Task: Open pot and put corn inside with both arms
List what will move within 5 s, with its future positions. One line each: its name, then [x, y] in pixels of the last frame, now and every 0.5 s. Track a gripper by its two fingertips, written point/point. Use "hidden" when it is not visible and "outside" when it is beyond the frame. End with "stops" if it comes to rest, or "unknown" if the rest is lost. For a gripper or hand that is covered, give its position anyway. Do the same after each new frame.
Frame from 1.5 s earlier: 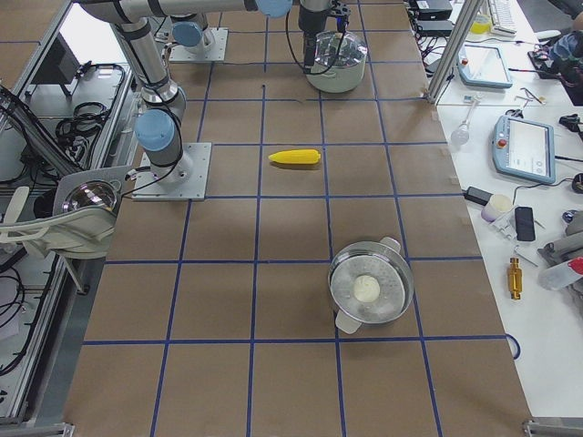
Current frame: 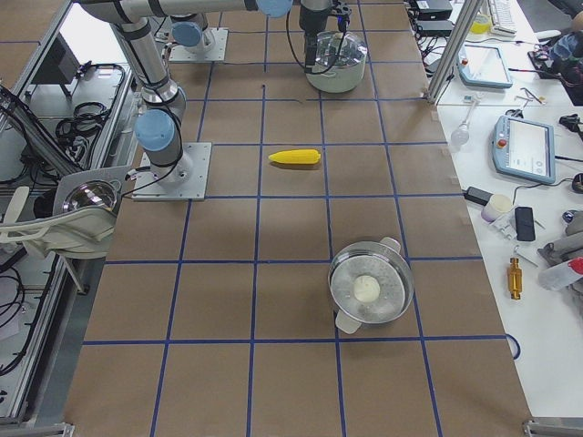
glass pot lid: [337, 48] [337, 48] [337, 48] [337, 48] [337, 48] [337, 48] [338, 47] [339, 42] [341, 13] [336, 16] [331, 19]
left gripper: [309, 72]/[309, 66] [310, 71]/[310, 66] [310, 71]/[310, 66] [312, 71]/[312, 66] [315, 71]/[315, 66] [317, 71]/[317, 66] [316, 79]/[316, 73] [314, 98]/[314, 91] [304, 134]/[305, 128] [303, 146]/[303, 138] [301, 158]/[302, 149]
right gripper: [342, 32]/[342, 26] [342, 31]/[342, 26] [343, 31]/[343, 25] [342, 34]/[342, 29] [340, 40]/[340, 35] [339, 44]/[339, 38] [340, 43]/[340, 38] [341, 38]/[341, 33] [342, 8]/[342, 3] [337, 12]/[337, 7] [332, 16]/[332, 11]

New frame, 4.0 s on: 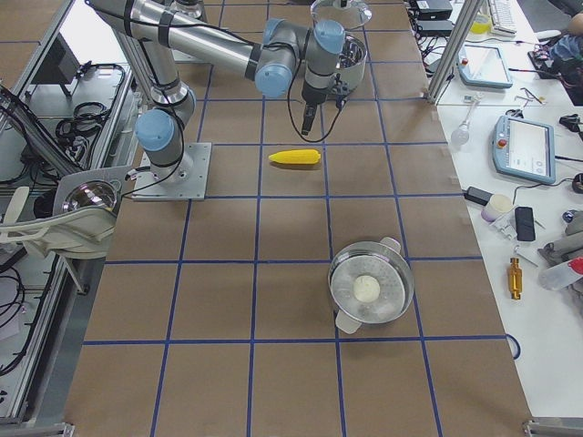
yellow corn cob: [295, 157] [295, 157] [295, 157] [297, 156] [302, 156] [312, 132] [328, 90] [342, 51] [339, 45] [338, 45] [338, 56]
glass pot lid: [341, 13] [336, 16] [330, 19] [327, 22] [326, 23] stops
left gripper: [304, 135]/[305, 128] [303, 146]/[303, 139] [301, 158]/[301, 149] [303, 163]/[303, 154] [308, 161]/[308, 153] [320, 136]/[320, 129] [335, 95]/[335, 88] [349, 56]/[349, 50] [345, 50]/[345, 44] [344, 51]/[344, 44] [344, 46]/[344, 39]
right gripper: [343, 7]/[343, 3] [337, 12]/[337, 7] [332, 16]/[332, 11] [328, 19]/[328, 14] [327, 20]/[327, 16] stops

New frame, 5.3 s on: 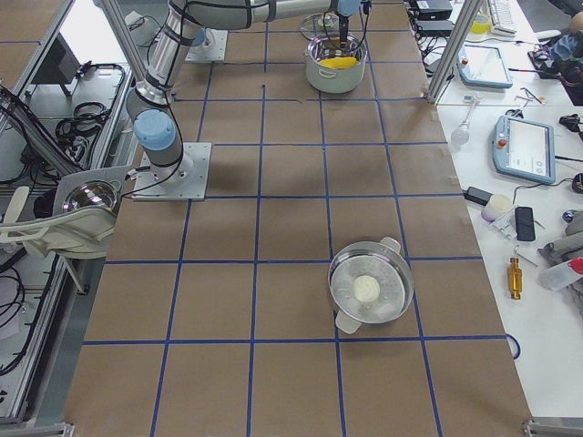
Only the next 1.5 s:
left gripper: [343, 43]/[343, 36] [332, 57]/[332, 50] [321, 70]/[321, 64] [312, 81]/[312, 75]

